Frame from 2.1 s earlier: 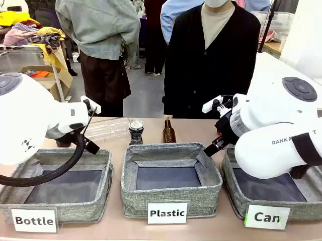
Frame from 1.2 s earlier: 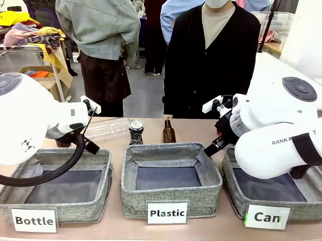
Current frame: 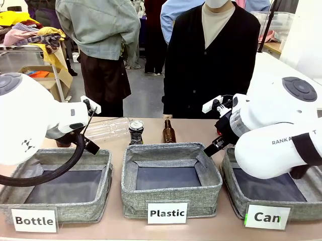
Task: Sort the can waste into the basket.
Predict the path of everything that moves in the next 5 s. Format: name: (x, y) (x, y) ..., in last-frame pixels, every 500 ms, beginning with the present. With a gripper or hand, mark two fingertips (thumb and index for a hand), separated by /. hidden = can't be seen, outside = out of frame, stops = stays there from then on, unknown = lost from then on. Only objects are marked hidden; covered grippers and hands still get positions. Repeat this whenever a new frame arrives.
hand on the left: (172, 120)/(168, 124) (172, 120)/(168, 124) (172, 120)/(168, 124) (172, 120)/(168, 124) (172, 120)/(168, 124) (175, 120)/(171, 124) (172, 116)/(167, 119) (149, 99)/(145, 99) (95, 107)/(82, 103) (70, 126)/(51, 120) (72, 136)/(55, 137)
robot's left gripper: (96, 153)/(78, 142) (105, 148)/(84, 142) (66, 123)/(59, 125) outside outside outside stops
robot's right gripper: (222, 141)/(205, 153) (227, 132)/(208, 139) (258, 118)/(247, 108) outside outside outside outside (290, 113)/(268, 106) (288, 114)/(265, 108) (263, 122)/(240, 119) (245, 126)/(224, 125)

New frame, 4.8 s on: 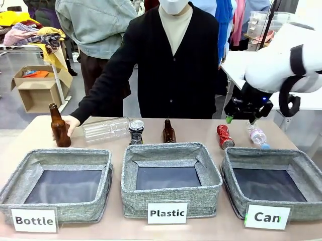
brown glass bottle: (60, 128) (66, 137) (72, 148) (80, 162) (89, 175) (92, 181) stops
crushed red can: (225, 137) (225, 137) (226, 137) (227, 137) (228, 137) (235, 124) (260, 126) (289, 147) (293, 156) (288, 160) (275, 180)
hand on the left: (69, 135)/(54, 136) (77, 138)/(57, 140) (89, 133)/(69, 136) (108, 117)/(94, 119) (127, 102)/(119, 103) outside outside outside outside outside (178, 114)/(175, 116)
robot's right gripper: (250, 124)/(228, 122) (238, 133)/(218, 132) (233, 136)/(213, 136) (227, 140)/(220, 139) (229, 140)/(220, 140) (234, 127)/(225, 126) (250, 117)/(241, 118) (284, 154)/(287, 159) (282, 157)/(289, 165) (280, 156)/(287, 165) (277, 151)/(289, 167)

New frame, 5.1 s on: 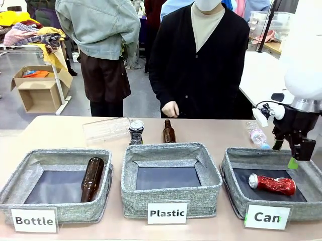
brown glass bottle: (169, 135) (169, 135) (169, 135) (173, 112) (142, 84) (82, 134) (69, 174) (67, 183) stops
hand on the left: (178, 114)/(175, 116) (179, 125)/(175, 129) (176, 137)/(172, 138) (179, 106)/(168, 119) (147, 76)/(138, 91) (94, 130)/(72, 133) (84, 168)/(58, 174) (97, 140)/(82, 145) (129, 99)/(123, 102) (149, 111)/(144, 114) (165, 120)/(160, 123)
robot's left gripper: outside outside outside outside outside outside outside outside outside (76, 113)/(72, 122) (95, 128)/(87, 120)
robot's right gripper: (277, 151)/(290, 167) (272, 150)/(278, 154) (275, 125)/(280, 106) (275, 117)/(281, 92) (276, 120)/(280, 96) stops

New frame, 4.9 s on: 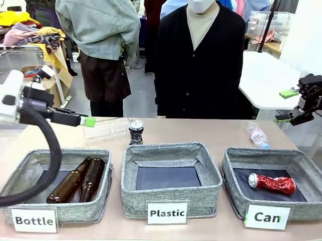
large clear plastic bottle: (108, 130) (108, 130) (108, 130) (108, 130) (108, 130) (107, 128) (117, 97) (145, 134) (161, 168) (169, 175) (171, 176)
hand on the left: (165, 120)/(160, 123) outside outside (169, 118)/(163, 120) (143, 115)/(131, 115) (128, 119)/(113, 116) (138, 95)/(115, 96) (169, 124)/(143, 126) (182, 149)/(159, 152) (193, 109)/(187, 112) (172, 114)/(169, 118)
robot's left gripper: (95, 124)/(88, 118) (95, 141)/(83, 130) (96, 138)/(85, 128) (108, 134)/(100, 118) (124, 132)/(119, 115) (100, 126)/(97, 110) (11, 115)/(12, 100) outside outside (60, 127)/(61, 113) (105, 129)/(103, 114)

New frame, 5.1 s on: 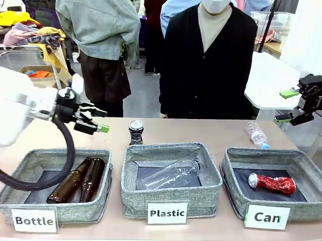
small plastic bottle with blue cap: (257, 135) (257, 135) (257, 135) (257, 135) (257, 135) (249, 131) (217, 128) (176, 140) (163, 162) (166, 164) (167, 165)
crushed black Pepsi can: (136, 134) (136, 134) (136, 134) (136, 134) (136, 134) (137, 134) (119, 128) (78, 118) (23, 139) (58, 140) (76, 136)
hand on the left: (167, 118)/(163, 122) outside outside outside outside outside outside (168, 118)/(164, 122) (167, 117)/(163, 121) outside (160, 119)/(156, 123)
hand on the right: outside outside outside (209, 119)/(213, 120) (238, 119)/(245, 120) (241, 120)/(251, 122) (214, 122)/(223, 126) (179, 132)/(184, 138) (169, 133)/(171, 140) (198, 119)/(201, 123) outside
robot's left gripper: (111, 131)/(109, 116) (127, 140)/(125, 126) (131, 140)/(128, 127) (137, 138)/(134, 126) (143, 135)/(142, 133) (144, 136)/(144, 136) (139, 129)/(139, 124) (91, 119)/(92, 112) (33, 145)/(39, 136) (70, 150)/(76, 142) (75, 143)/(80, 137)

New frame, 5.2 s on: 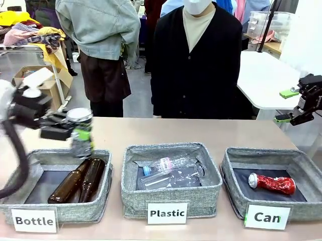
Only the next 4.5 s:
crushed red can: (272, 184) (272, 184) (272, 184) (279, 188) (286, 193) (294, 198) stops
crushed black Pepsi can: (81, 133) (198, 120) (273, 148) (278, 163) (268, 172) (259, 181) stops
robot's left gripper: (94, 136)/(97, 129) (213, 122)/(213, 114) (296, 156)/(293, 147) (289, 161)/(282, 147) (290, 163)/(283, 146) (285, 154)/(276, 135) (234, 134)/(224, 127) (161, 120)/(158, 125) (82, 114)/(87, 127) (79, 112)/(84, 125)
robot's right gripper: (276, 119)/(281, 95) outside outside outside outside outside outside (273, 116)/(274, 100) (239, 114)/(239, 95) (243, 117)/(243, 97)

